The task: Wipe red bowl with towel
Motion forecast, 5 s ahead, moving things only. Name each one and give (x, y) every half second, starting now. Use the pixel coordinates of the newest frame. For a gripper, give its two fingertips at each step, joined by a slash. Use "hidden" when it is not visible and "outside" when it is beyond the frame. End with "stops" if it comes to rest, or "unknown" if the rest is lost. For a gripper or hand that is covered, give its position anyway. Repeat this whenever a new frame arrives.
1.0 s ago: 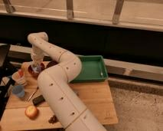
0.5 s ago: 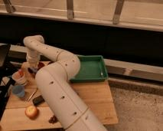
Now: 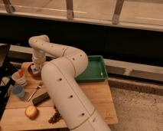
light blue towel: (36, 69) (35, 68) (35, 69) (35, 69) (38, 67) (34, 69) (35, 69) (38, 67) (37, 65) (35, 68) (35, 69)
robot's right gripper: (39, 68)/(40, 68) (39, 64)/(40, 64) (33, 67)/(34, 67) (38, 69)/(39, 69) (40, 64)/(41, 64) (32, 65)/(33, 65) (38, 69)/(39, 69) (44, 66)/(45, 65) (40, 62)/(41, 62) (35, 64)/(36, 64) (40, 67)/(41, 67)

